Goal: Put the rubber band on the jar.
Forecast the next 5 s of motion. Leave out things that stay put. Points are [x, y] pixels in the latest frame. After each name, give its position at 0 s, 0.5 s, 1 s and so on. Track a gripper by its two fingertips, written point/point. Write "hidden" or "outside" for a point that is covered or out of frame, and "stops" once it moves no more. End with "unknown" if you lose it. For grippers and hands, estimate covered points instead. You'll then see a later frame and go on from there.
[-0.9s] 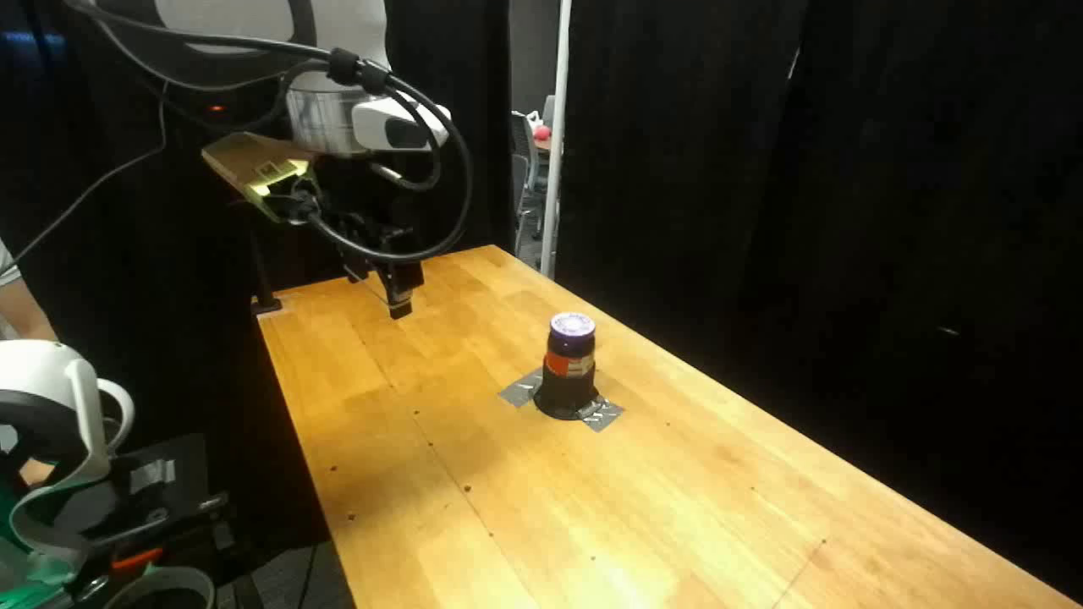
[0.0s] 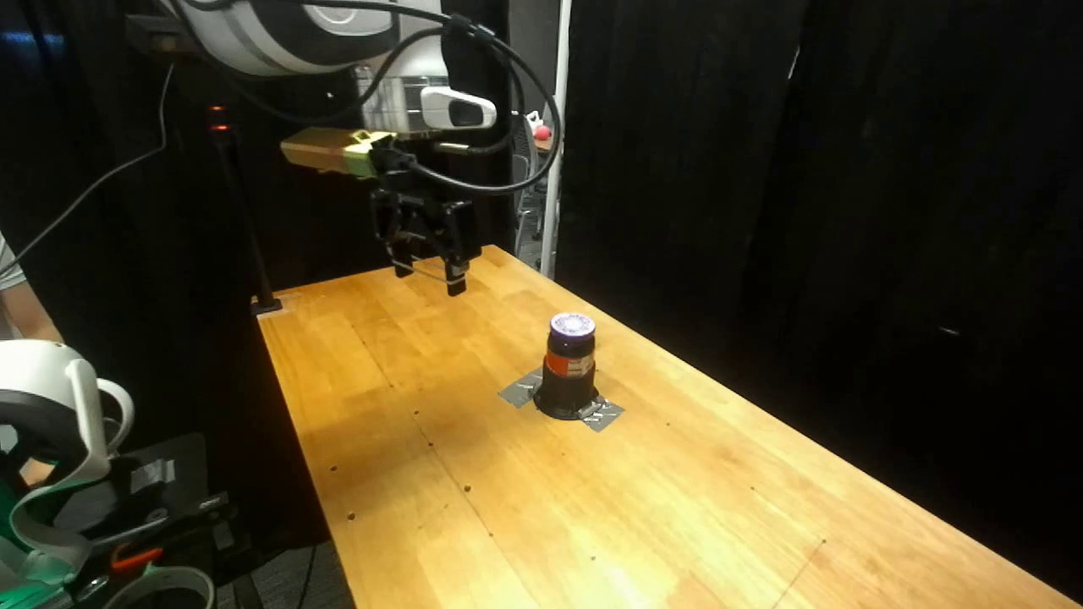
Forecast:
thin tan rubber band: [428, 272] [482, 278] [536, 283] [565, 301] [582, 317] [582, 326] [578, 334] [564, 345] [555, 355] [563, 351] [569, 350]
gripper: [456, 291]/[407, 274] [528, 290]/[479, 277] [565, 298]/[518, 282] [595, 320]/[547, 303] [610, 335]/[562, 316] [611, 348]/[564, 329] [605, 351]/[558, 330] [588, 363]/[544, 335] [572, 381]/[530, 352] [556, 361]/[539, 351] [542, 345]/[541, 345]

